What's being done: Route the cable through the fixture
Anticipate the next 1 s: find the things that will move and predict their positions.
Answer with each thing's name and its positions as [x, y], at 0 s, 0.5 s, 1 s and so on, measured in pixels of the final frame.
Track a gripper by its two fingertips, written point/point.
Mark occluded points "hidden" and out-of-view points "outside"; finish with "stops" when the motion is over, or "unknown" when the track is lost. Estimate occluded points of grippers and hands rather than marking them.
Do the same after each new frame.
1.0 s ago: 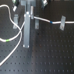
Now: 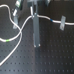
white cable with tape marks: [32, 17] [32, 17] [32, 19]
robot gripper: [33, 19]/[33, 17] [32, 19]/[32, 17] [32, 21]/[32, 19]

